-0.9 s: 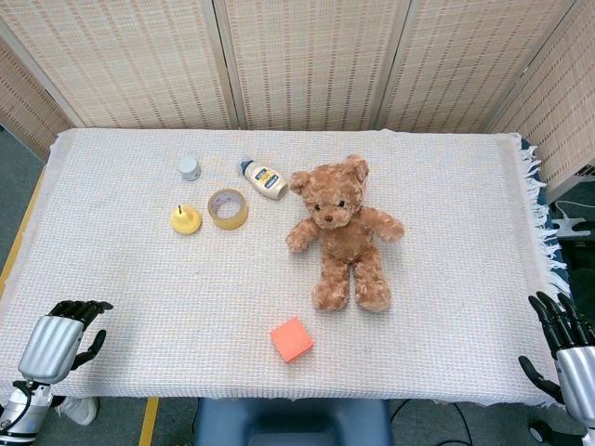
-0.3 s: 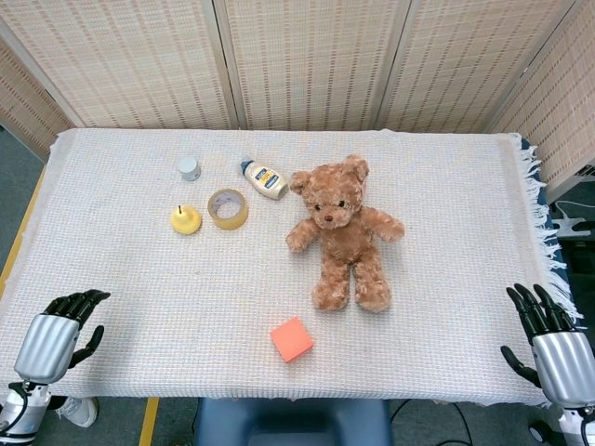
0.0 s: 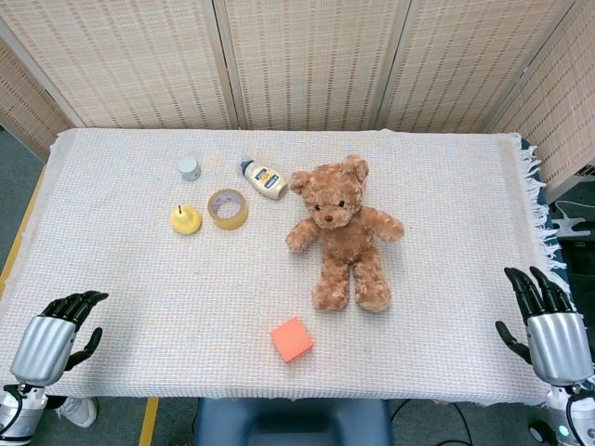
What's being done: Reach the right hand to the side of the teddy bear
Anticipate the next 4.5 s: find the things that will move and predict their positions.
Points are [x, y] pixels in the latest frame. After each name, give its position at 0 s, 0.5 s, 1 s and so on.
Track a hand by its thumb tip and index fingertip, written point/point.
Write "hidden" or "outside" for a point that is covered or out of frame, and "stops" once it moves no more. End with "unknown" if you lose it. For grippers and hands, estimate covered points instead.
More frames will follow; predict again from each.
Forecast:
left robot hand: [99, 329]/[107, 295] [102, 333]/[113, 300] [107, 336]/[117, 307] [108, 338]/[119, 309] [110, 340]/[122, 311] [112, 341]/[123, 313] [114, 342]/[125, 314] stops
right robot hand: [498, 323]/[507, 270] [462, 285]/[457, 245] [420, 276]/[411, 239] [406, 257]/[398, 225] [399, 243]/[395, 214] [391, 243]/[387, 217] [392, 237]/[388, 211] [392, 240]/[389, 215] [394, 233]/[392, 210] [398, 234]/[397, 212]

